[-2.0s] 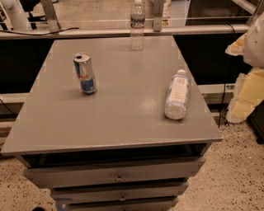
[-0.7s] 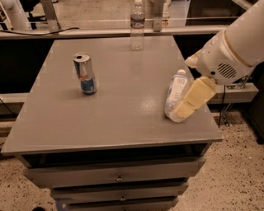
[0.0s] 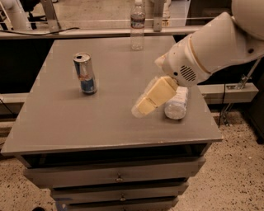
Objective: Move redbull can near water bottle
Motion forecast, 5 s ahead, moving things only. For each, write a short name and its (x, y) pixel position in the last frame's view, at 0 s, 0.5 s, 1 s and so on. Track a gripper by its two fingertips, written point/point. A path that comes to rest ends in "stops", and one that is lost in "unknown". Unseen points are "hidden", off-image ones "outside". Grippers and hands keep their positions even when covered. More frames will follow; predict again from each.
blue and silver Red Bull can: (85, 73) (85, 73) (85, 73) (85, 73) (85, 73) (85, 73) (85, 73) (85, 73) (90, 68) (103, 56) (115, 49)
robot gripper with yellow fingers: (136, 113)/(156, 62) (129, 111)/(149, 60) (115, 104)/(134, 56) (98, 98)/(119, 55) (86, 96)/(108, 55) (79, 94)/(101, 56) (79, 93)/(99, 60) (81, 84)/(93, 65) (87, 76)/(95, 61) (100, 65)/(109, 49) (112, 57)/(121, 41)

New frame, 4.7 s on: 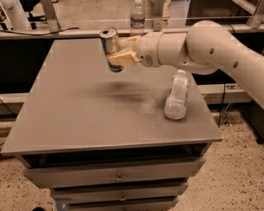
blue and silver Red Bull can: (113, 50) (117, 48) (135, 38) (157, 26) (167, 23) (168, 28) (166, 31) (163, 33) (160, 33) (159, 33) (158, 35)
robot gripper with yellow fingers: (109, 59)/(118, 42) (113, 57)/(122, 41) (131, 47)/(140, 31) (153, 35)/(162, 21) (161, 31)/(170, 19) (163, 34)/(172, 23) (161, 37)/(170, 27) (158, 38)/(166, 29) (155, 38)/(164, 29) (154, 37)/(163, 29) (153, 38)/(162, 30)

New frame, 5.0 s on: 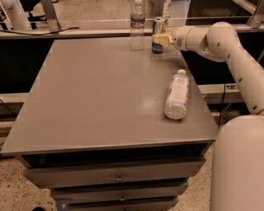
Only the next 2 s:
robot gripper with yellow fingers: (153, 38)/(162, 30) (147, 43)/(165, 28) (148, 44)/(173, 26) (155, 44)/(185, 23) (167, 45)/(200, 19)

